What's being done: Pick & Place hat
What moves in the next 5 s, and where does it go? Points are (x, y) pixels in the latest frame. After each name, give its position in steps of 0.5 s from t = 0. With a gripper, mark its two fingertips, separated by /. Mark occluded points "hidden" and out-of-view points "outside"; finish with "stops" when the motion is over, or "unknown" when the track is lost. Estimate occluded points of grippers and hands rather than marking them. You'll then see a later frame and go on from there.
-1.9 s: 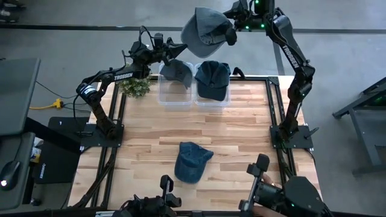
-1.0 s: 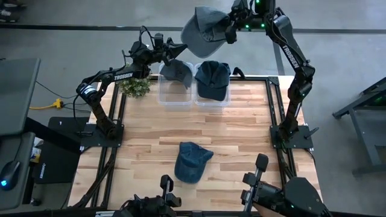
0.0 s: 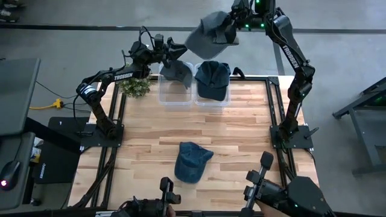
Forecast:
light grey baseball cap: (211, 35) (218, 33) (201, 50) (188, 63) (185, 65) (184, 66) stops
robot's left gripper: (188, 46)/(187, 49) (169, 31)/(168, 38) (154, 25)/(154, 34) (149, 24)/(152, 34) (159, 40)/(160, 48) (168, 53)/(170, 63) (179, 61)/(182, 71) (181, 58)/(185, 68) (181, 54)/(187, 63) (181, 54)/(186, 63) (180, 57)/(181, 57)
robot's right gripper: (218, 19)/(219, 18) (216, 23)/(216, 21) (200, 37)/(201, 36) (183, 52)/(184, 51) (182, 55)/(182, 54) (182, 56)/(182, 55) (182, 56)/(183, 55) (183, 57)/(183, 55) (184, 56)/(184, 55) (180, 60)/(181, 58) (180, 60)/(181, 58)

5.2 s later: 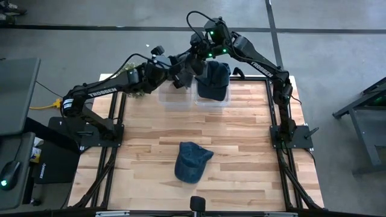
light grey baseball cap: (182, 68) (184, 68) (184, 71) (183, 73) (181, 75) (179, 78) (178, 80) (176, 82) stops
robot's left gripper: (179, 57)/(179, 57) (177, 57)/(177, 57) (174, 61)/(174, 61) (175, 62)/(175, 62) (174, 67)/(174, 67) (174, 69)/(174, 69) (168, 70)/(168, 70) (168, 72)/(168, 72) (167, 68)/(172, 72) (163, 61)/(171, 69) (171, 69)/(179, 76)
robot's right gripper: (180, 60)/(180, 58) (182, 58)/(183, 52) (202, 40)/(204, 31) (216, 37)/(220, 28) (217, 35)/(222, 27) (218, 34)/(222, 26) (217, 34)/(221, 26) (212, 37)/(215, 30) (213, 36)/(217, 28) (216, 39)/(220, 31) (220, 42)/(221, 34)

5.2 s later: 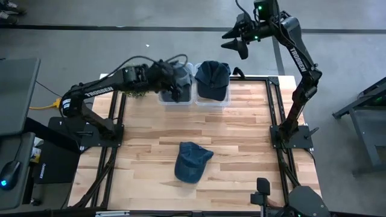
blue denim baseball cap: (192, 162) (192, 162) (192, 162) (192, 162) (192, 162) (192, 162) (192, 162) (192, 161) (192, 159) (190, 155) (181, 148)
robot's left gripper: (176, 80)/(184, 87) (181, 121)/(189, 129) (168, 140)/(175, 150) (160, 158)/(168, 168) (166, 168)/(171, 178) (173, 166)/(173, 178) (179, 168)/(179, 179) (184, 176)/(183, 186) (189, 171)/(189, 180) (191, 163)/(190, 171) (180, 155)/(180, 156)
robot's right gripper: (221, 46)/(222, 38) (223, 47)/(222, 39) (216, 66)/(215, 59) (206, 111)/(204, 103) (203, 152)/(201, 143) (204, 148)/(204, 140) (212, 143)/(213, 135) stops

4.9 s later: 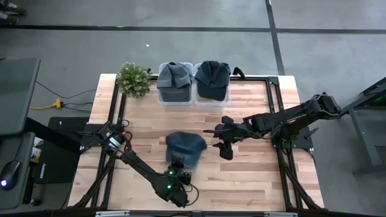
blue denim baseball cap: (185, 149) (188, 122) (198, 90) (214, 62) (216, 47) (214, 43) (211, 40) (211, 38) (216, 42) (220, 46) (220, 45)
robot's left gripper: (182, 159)/(182, 159) (182, 137)/(182, 137) (187, 86)/(188, 86) (201, 57)/(201, 57) (202, 38)/(202, 38) (197, 26)/(197, 26) (196, 26)/(196, 26) (197, 26)/(197, 26) (203, 32)/(203, 32) (208, 36)/(208, 37) (208, 34)/(208, 35)
robot's right gripper: (213, 146)/(213, 138) (212, 117)/(213, 108) (229, 81)/(231, 73) (235, 68)/(238, 61) (233, 59)/(235, 53) (230, 48)/(232, 41) (225, 42)/(227, 35) (222, 48)/(222, 40) (221, 44)/(222, 36) (225, 36)/(227, 32) (226, 36)/(226, 34)

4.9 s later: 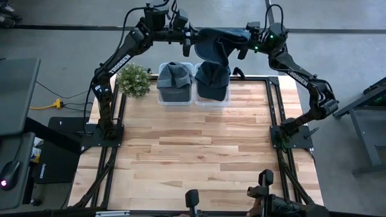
blue denim baseball cap: (220, 45) (220, 44) (222, 45) (225, 49) (222, 52) (215, 65) (215, 71) (215, 71) (216, 69) (216, 67) (217, 65)
robot's left gripper: (208, 35)/(208, 36) (207, 35)/(208, 36) (205, 35)/(206, 41) (183, 31)/(186, 40) (160, 26)/(165, 34) (155, 26)/(161, 34) (155, 27)/(160, 36) (159, 32)/(163, 40) (180, 52)/(181, 61) (198, 64)/(198, 74) (204, 67)/(205, 78)
robot's right gripper: (225, 36)/(226, 33) (226, 35)/(226, 35) (226, 34)/(226, 34) (225, 39)/(225, 39) (227, 37)/(227, 37) (219, 53)/(219, 53) (218, 64)/(218, 64) (219, 65)/(219, 65) (220, 57)/(220, 57) stops

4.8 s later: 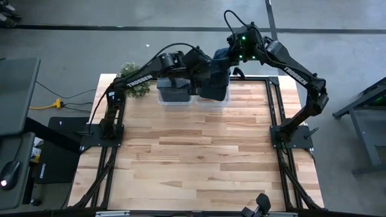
blue denim baseball cap: (216, 65) (218, 66) (220, 66) (224, 69) (226, 71) (228, 61) (225, 56) (222, 50) (220, 44) (220, 43) (223, 47)
robot's left gripper: (202, 69)/(202, 79) (205, 66)/(206, 77) (204, 65)/(204, 72) (204, 68)/(204, 68) (204, 70)/(204, 70) (204, 68)/(204, 68) (204, 65)/(204, 65) (200, 52)/(200, 52) (203, 55)/(203, 55) (203, 55)/(203, 56) (207, 61)/(207, 62)
robot's right gripper: (220, 55)/(220, 55) (219, 55)/(219, 55) (220, 55)/(220, 55) (221, 57)/(221, 57) (225, 51)/(229, 46) (230, 41)/(235, 35) (235, 35)/(241, 29) (235, 41)/(241, 36) (237, 33)/(242, 27) (233, 30)/(237, 23) (230, 36)/(232, 28)

